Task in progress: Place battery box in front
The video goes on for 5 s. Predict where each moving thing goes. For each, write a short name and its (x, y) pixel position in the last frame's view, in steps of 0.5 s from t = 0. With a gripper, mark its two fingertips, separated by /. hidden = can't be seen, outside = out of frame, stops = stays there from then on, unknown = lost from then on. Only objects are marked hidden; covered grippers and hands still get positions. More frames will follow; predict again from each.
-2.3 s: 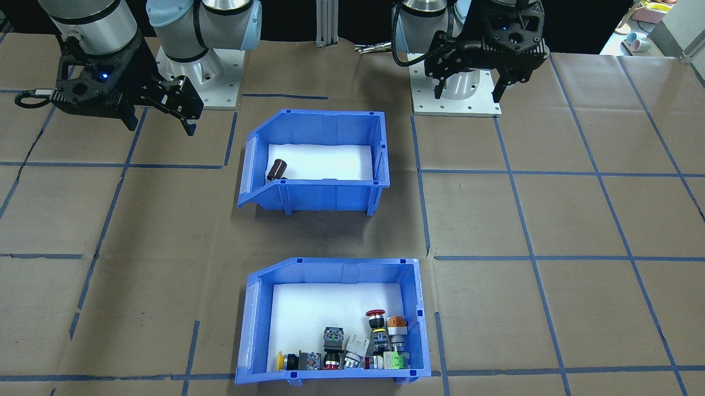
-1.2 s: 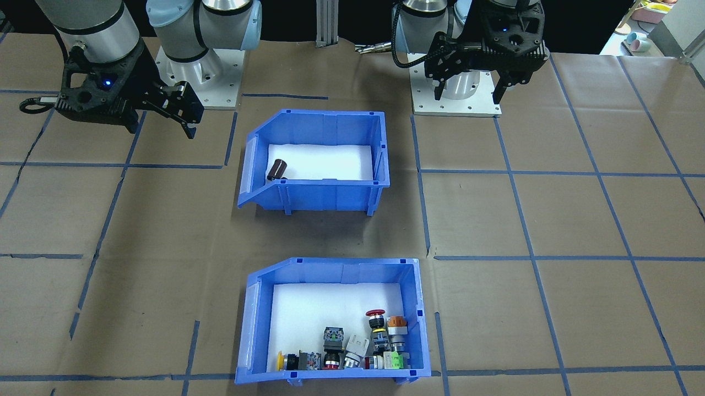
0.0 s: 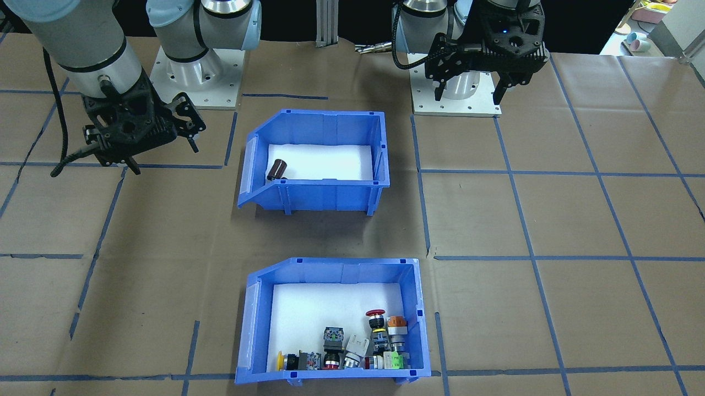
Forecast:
blue bin with push buttons: (333, 320) (333, 320) (333, 320) (333, 320) (333, 320) (333, 320) (333, 320) (331, 319) (317, 320) (247, 330) (177, 341)
left gripper: (196, 152)/(138, 174) (205, 171)/(154, 206) (248, 196)/(212, 230) (298, 222)/(278, 252) (348, 249)/(345, 273) (354, 264)/(352, 282) (356, 279)/(356, 289) (356, 284)/(356, 291) (343, 284)/(343, 291) (272, 294)/(271, 300) (201, 303)/(199, 310)
right gripper: (437, 100)/(496, 103) (437, 111)/(495, 115) (426, 116)/(471, 112) (412, 120)/(443, 108) (399, 124)/(415, 103) (374, 122)/(385, 103) (349, 120)/(354, 103) (339, 123)/(341, 113) (338, 130)/(339, 125) stops

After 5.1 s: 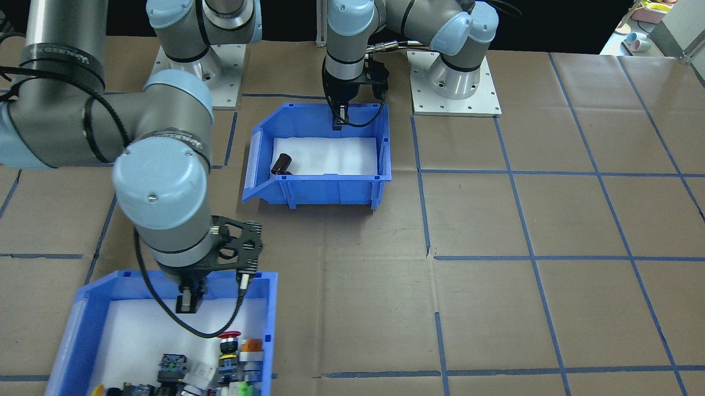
blue bin with black batteries: (319, 155) (345, 173) (360, 199) (344, 245) (328, 291) (318, 321) stops
blue bin with push buttons: (165, 343) (111, 309) (73, 278) (80, 261) (88, 244) (95, 230) (100, 221) (126, 209) (165, 194) (204, 179) (243, 170)
left gripper: (189, 305)/(187, 311) (111, 268)/(108, 274) (55, 237)/(51, 242) (64, 221)/(60, 226) (73, 205)/(69, 211) (82, 191)/(78, 197) (90, 182)/(87, 187) (123, 169)/(119, 174) (170, 155)/(168, 160) (218, 141)/(216, 145) (260, 129)/(258, 134)
right gripper: (337, 130)/(338, 125) (362, 146)/(363, 141) (377, 169)/(379, 163) (367, 214)/(369, 208) (357, 259)/(360, 253) (350, 288)/(353, 282) (349, 289)/(352, 282) (360, 271)/(369, 258) (380, 240)/(397, 220) (399, 209)/(425, 182) (419, 167)/(464, 147)

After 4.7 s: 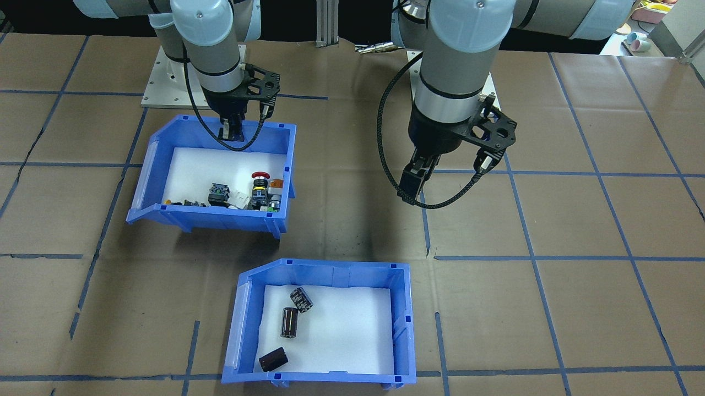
blue bin with push buttons: (216, 175) (255, 167) (274, 171) (287, 177) stops
left gripper: (232, 136)/(230, 141) (271, 126)/(270, 130) (291, 131)/(290, 136) (304, 138)/(304, 143) (292, 130)/(286, 144) (280, 123)/(269, 145) (262, 119)/(243, 147) (223, 131)/(179, 152) (199, 139)/(142, 153) (196, 142)/(138, 147) (192, 145)/(134, 142)
right gripper: (405, 200)/(434, 171) (424, 153)/(477, 136) (442, 122)/(499, 118) (456, 98)/(515, 104) (448, 94)/(506, 102) (440, 91)/(497, 99) (433, 88)/(490, 97) (432, 86)/(489, 95) stops

